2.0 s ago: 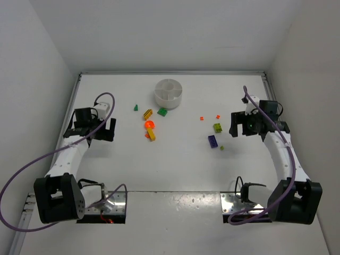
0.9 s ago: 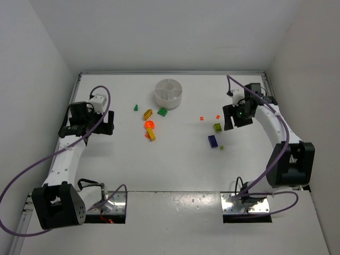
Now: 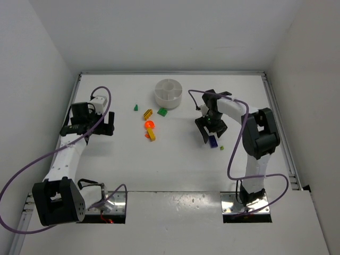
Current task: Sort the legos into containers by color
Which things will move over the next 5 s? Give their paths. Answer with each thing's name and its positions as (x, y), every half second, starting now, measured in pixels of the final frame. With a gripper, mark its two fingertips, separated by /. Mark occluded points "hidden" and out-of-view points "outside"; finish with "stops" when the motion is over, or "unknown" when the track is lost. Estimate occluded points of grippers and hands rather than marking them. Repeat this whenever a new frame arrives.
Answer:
dark blue lego brick: (212, 141) (212, 141) (212, 141) (212, 141) (208, 137) (189, 90) (175, 75) (166, 81) (166, 82) (168, 86) hidden
robot's left gripper: (96, 125)/(114, 128) (96, 125)/(114, 128) (96, 125)/(113, 128) (96, 126)/(113, 129) (96, 126)/(113, 129) (95, 123)/(113, 125) (97, 124)/(115, 127) (99, 125)/(116, 128) (100, 127)/(117, 131) (99, 127)/(116, 131) (103, 123)/(119, 128)
robot's right gripper: (206, 142)/(218, 137) (204, 141)/(215, 136) (204, 140)/(214, 137) (208, 140)/(213, 138) (204, 137)/(208, 136) (186, 81)/(190, 80) (174, 67)/(178, 67) (162, 77)/(166, 76) (163, 77)/(167, 75) (163, 78)/(170, 76) (172, 75)/(181, 71)

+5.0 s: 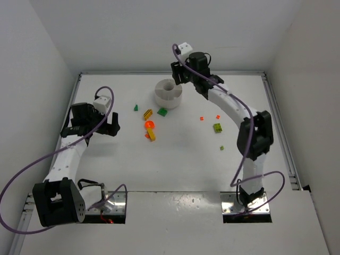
large lime green lego brick: (217, 127) (217, 127) (217, 127) (219, 127) (216, 124) (201, 93) (187, 95) (174, 113) (168, 135) (166, 143) (166, 146)
robot's left gripper: (104, 122)/(120, 127) (104, 124)/(120, 129) (104, 125)/(120, 130) (104, 124)/(119, 130) (104, 125)/(119, 130) (104, 126)/(120, 131) (106, 125)/(121, 131) (138, 110)/(145, 123) (158, 130)/(158, 149) (164, 137)/(162, 154) (166, 142)/(164, 155)
robot's right gripper: (174, 75)/(184, 70) (212, 121)/(222, 116) (215, 131)/(226, 126) (216, 130)/(226, 126) (216, 127)/(221, 126) (202, 98)/(206, 96) (190, 97)/(193, 95) (176, 116)/(177, 114) (171, 138)/(171, 137) (169, 147)/(168, 146) (167, 150)/(167, 148)

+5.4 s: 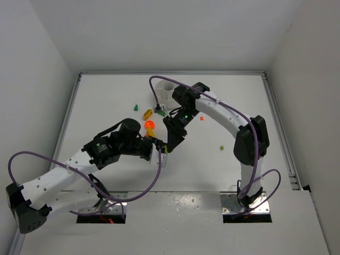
large lime green lego brick: (166, 148) hidden hidden hidden hidden hidden (173, 97) stops
robot's left gripper: (168, 146)/(166, 152) (162, 151)/(161, 157) (167, 110)/(169, 114) (171, 92)/(174, 95) (171, 87)/(174, 91) (172, 89)/(175, 92) (172, 90)/(176, 94) (171, 89)/(176, 95) (156, 90)/(165, 98) (152, 98)/(161, 106) (147, 98)/(157, 106)
robot's right gripper: (168, 151)/(168, 149) (177, 140)/(178, 134) (195, 118)/(205, 113) (213, 110)/(225, 108) (213, 111)/(224, 109) (213, 111)/(224, 110) (213, 111)/(223, 110) (215, 122)/(225, 120) (223, 145)/(232, 143) (222, 148)/(228, 147) (221, 150)/(226, 148)

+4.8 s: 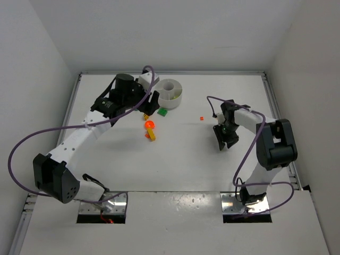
robot's left gripper: (149, 98)/(159, 106) (141, 100)/(151, 108) (128, 103)/(140, 110) (121, 102)/(134, 108) (114, 104)/(128, 108) (113, 105)/(128, 109) (114, 106)/(129, 111) (120, 112)/(133, 116) (135, 112)/(146, 117) (144, 112)/(152, 115) (146, 114)/(149, 116)
robot's right gripper: (221, 149)/(227, 148) (221, 148)/(224, 148) (205, 118)/(207, 118) (178, 92)/(179, 92) (173, 88)/(174, 88) (172, 95)/(174, 94) (171, 95)/(176, 94) (175, 87)/(181, 86) (193, 106)/(198, 103) (196, 108)/(202, 105) (199, 107)/(205, 105)

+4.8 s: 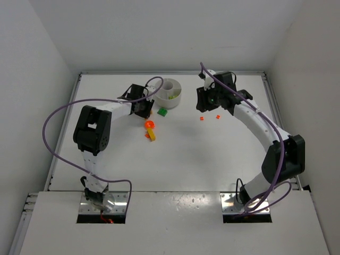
yellow lego brick with black stripes: (148, 114) hidden hidden hidden hidden hidden hidden (161, 96) stops
robot's left gripper: (146, 114)/(150, 116) (145, 111)/(148, 114) (146, 97)/(146, 101) (154, 88)/(153, 93) (159, 87)/(158, 91) (162, 89)/(161, 93) (163, 85)/(161, 94) (151, 108)/(147, 115) (155, 146)/(148, 151) (161, 139)/(153, 144) (158, 137)/(151, 141)

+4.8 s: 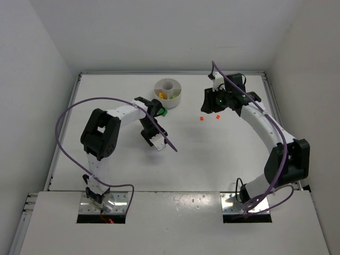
long yellow lego brick: hidden hidden (165, 113) (156, 95) (153, 88) (157, 92) (161, 93) (164, 95) stops
robot's left gripper: (159, 138)/(152, 143) (155, 138)/(152, 140) (168, 117)/(166, 121) (155, 85)/(158, 87) (151, 83)/(154, 81) (153, 88)/(156, 85) (158, 89)/(161, 87) (157, 91)/(164, 85) (153, 89)/(165, 81) (140, 69)/(140, 69) (142, 74)/(156, 77)

